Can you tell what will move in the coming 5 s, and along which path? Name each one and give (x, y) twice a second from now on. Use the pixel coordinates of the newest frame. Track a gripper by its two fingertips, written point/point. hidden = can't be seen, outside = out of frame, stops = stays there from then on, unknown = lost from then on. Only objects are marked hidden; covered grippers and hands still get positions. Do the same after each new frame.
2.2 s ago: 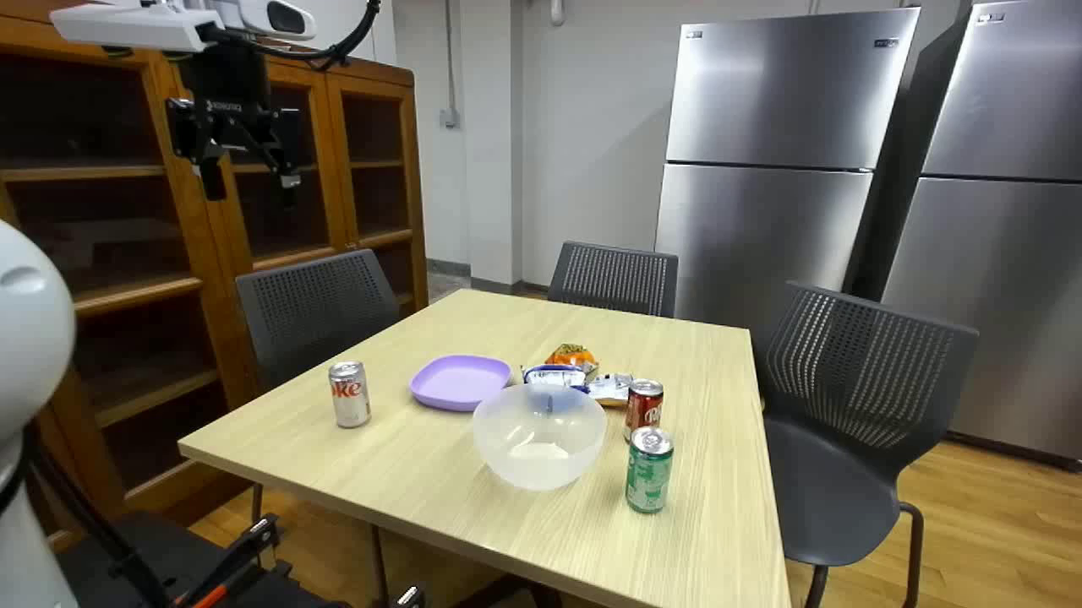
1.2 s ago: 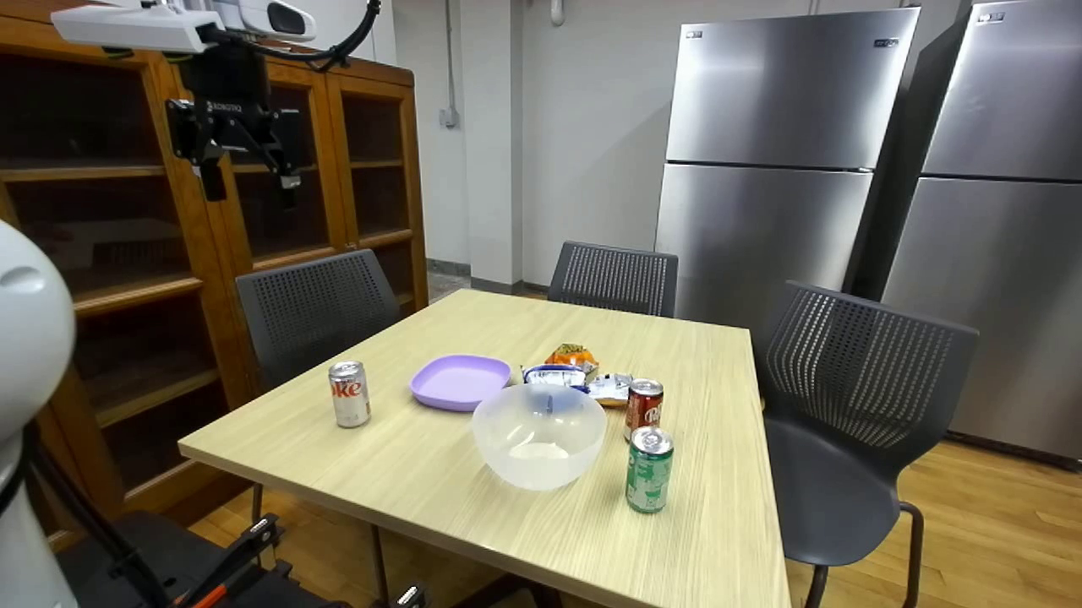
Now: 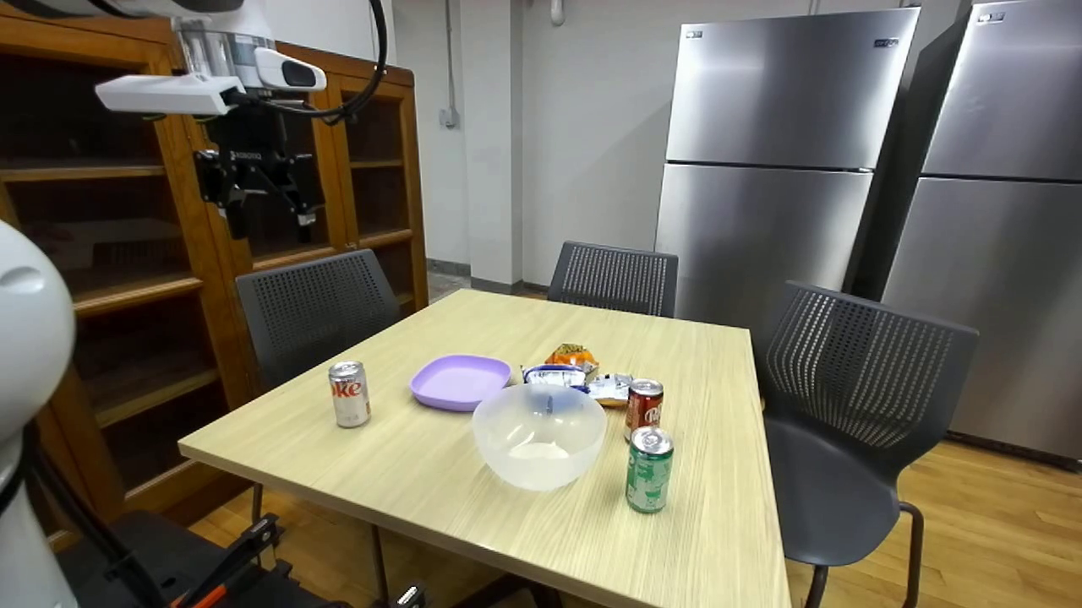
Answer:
gripper: (306, 241)/(245, 236) (316, 270)/(263, 269) (319, 302)/(274, 299) (320, 313)/(277, 309) (323, 324)/(279, 322) (330, 353)/(286, 350) (340, 369)/(298, 365) (348, 378)/(306, 375) (361, 383)/(320, 379) (367, 384)/(326, 379) (364, 387)/(336, 384)

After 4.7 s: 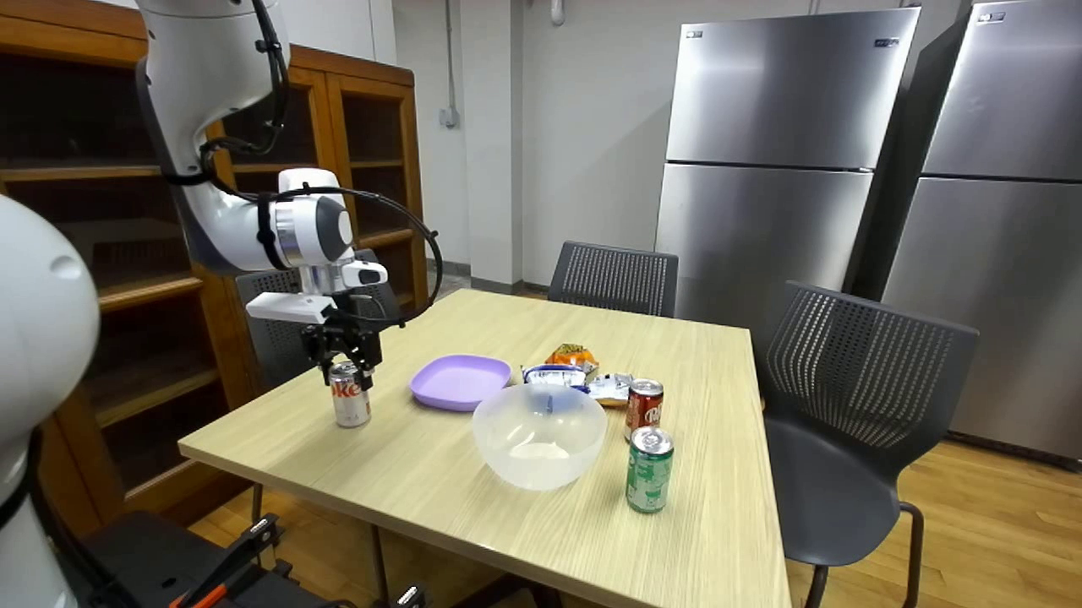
silver Diet Coke can: (350, 393) (360, 376) (370, 359) (387, 342) (423, 333) (430, 346) (440, 350) stops
gripper: (367, 385)/(332, 382) (364, 386)/(336, 383) (364, 363)/(336, 359) (402, 335)/(376, 331) (435, 330)/(412, 324) (442, 344)/(420, 337) (451, 346)/(430, 340) (452, 351)/(432, 344) (458, 341)/(429, 330) (467, 316)/(438, 305) (490, 309)/(460, 296)

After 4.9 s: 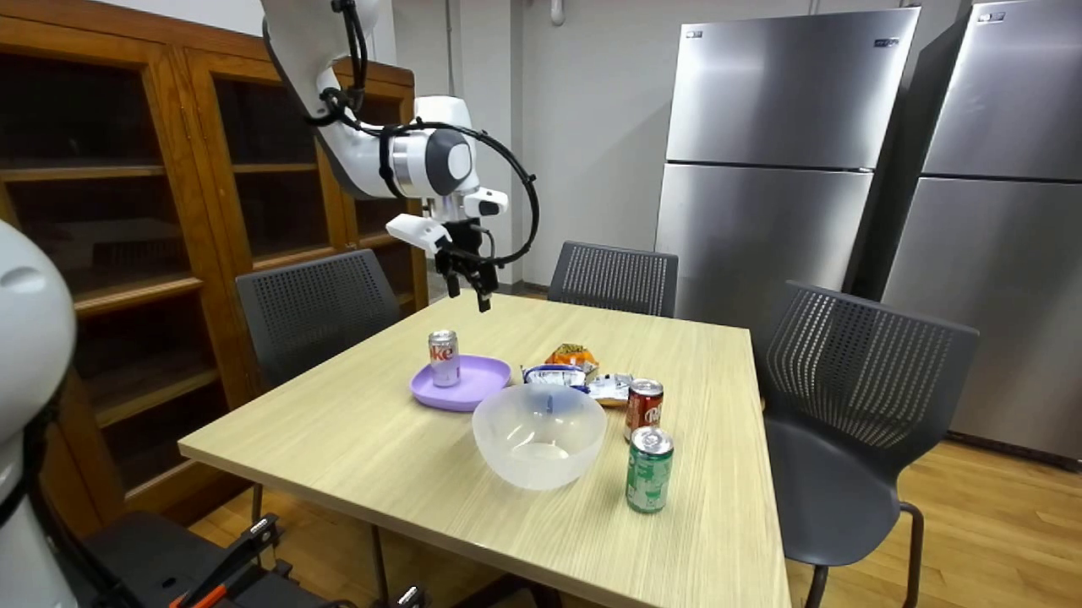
blue and white snack bag: (555, 382) (555, 382) (555, 382) (555, 382) (555, 382) (555, 382) (555, 382) (553, 379) (551, 373) (551, 367) (548, 350)
gripper: (486, 309)/(456, 297) (511, 315)/(479, 302) (514, 320)/(483, 308) (534, 340)/(506, 325) (542, 354)/(519, 337) (549, 365)/(530, 346) (555, 372)/(539, 352) (553, 373)/(545, 362) (550, 366)/(550, 366) (551, 359)/(551, 358) (547, 338)/(547, 338)

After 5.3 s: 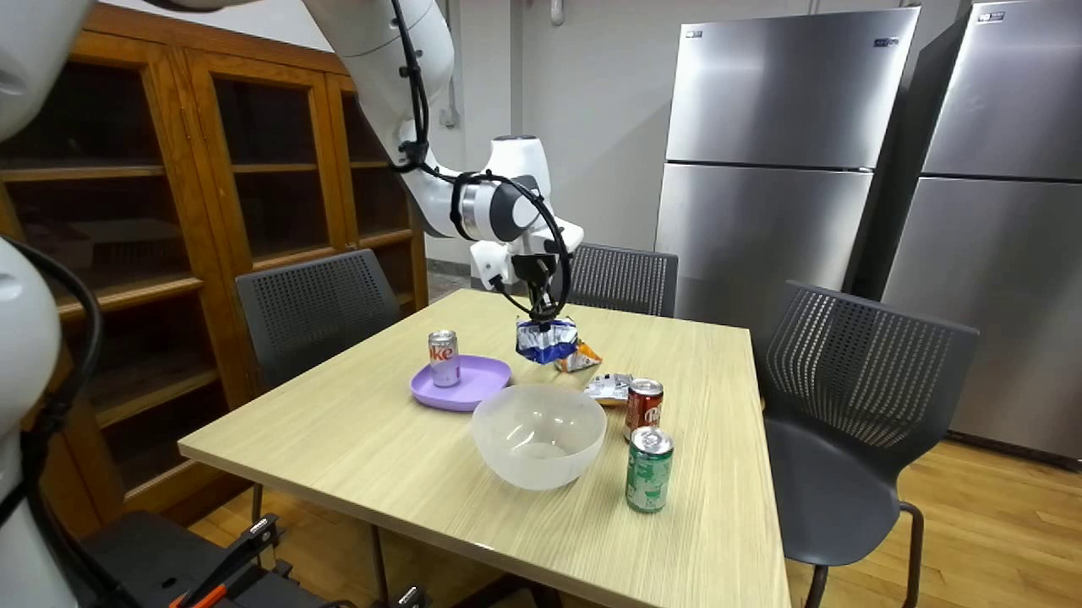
blue and white snack bag: (546, 341) (546, 338) (551, 353) (539, 375) (536, 400) (538, 408) (540, 416) stops
gripper: (545, 329)/(545, 329) (544, 325)/(544, 325) (548, 339)/(548, 339) (537, 361)/(536, 361) (534, 387)/(534, 387) (540, 401)/(540, 401) (543, 404)/(543, 404) (550, 397)/(538, 389) (562, 363)/(539, 348) (575, 333)/(551, 319) (575, 335)/(551, 322)

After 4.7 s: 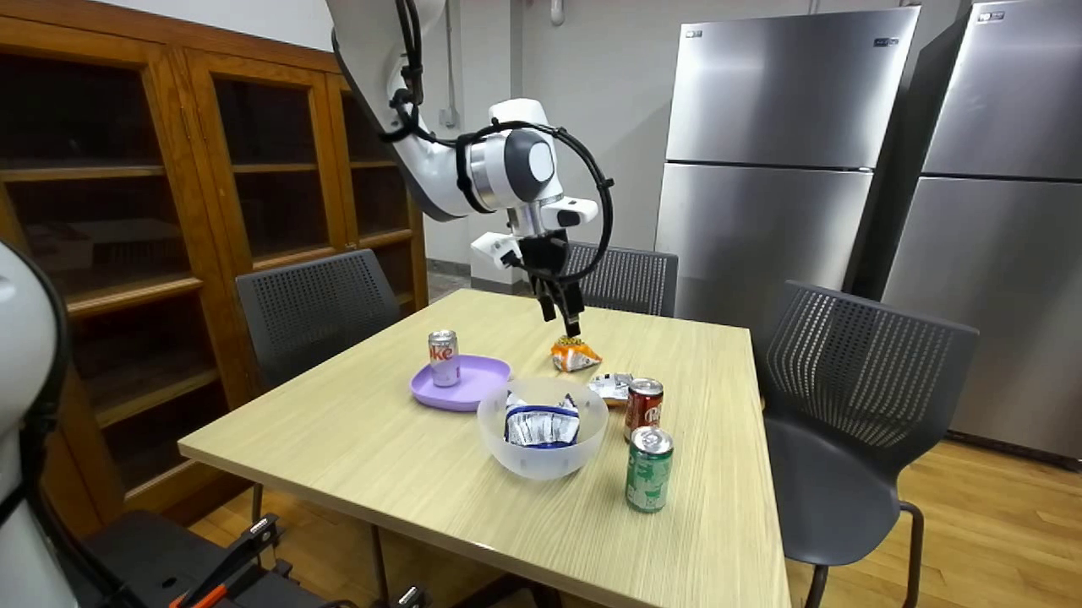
gripper: (575, 335)/(551, 321) (573, 337)/(549, 323) (562, 334)/(539, 320) (562, 335)/(544, 319) (562, 338)/(551, 319) (566, 345)/(561, 324) (571, 348)/(569, 326) (571, 349)/(571, 334) (573, 347)/(573, 344) (573, 346)/(573, 346) (577, 331)/(577, 330)

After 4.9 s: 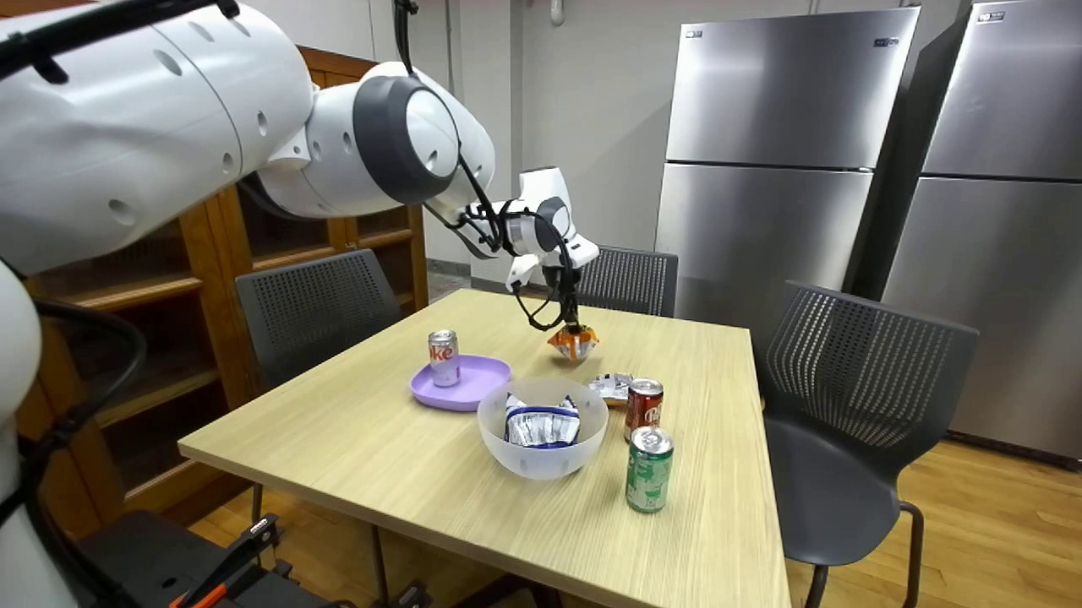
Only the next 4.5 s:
orange snack bag: (573, 341) (573, 325) (571, 317) (562, 329) (553, 341) (544, 358) (538, 373) (540, 384) (545, 384) (549, 385)
gripper: (576, 333)/(576, 333) (579, 318)/(579, 317) (579, 309)/(579, 309) (573, 315)/(573, 314) (557, 328)/(557, 328) (544, 346)/(544, 346) (542, 360)/(541, 360) (545, 371)/(545, 371) (550, 371)/(549, 371) (562, 374)/(551, 369)

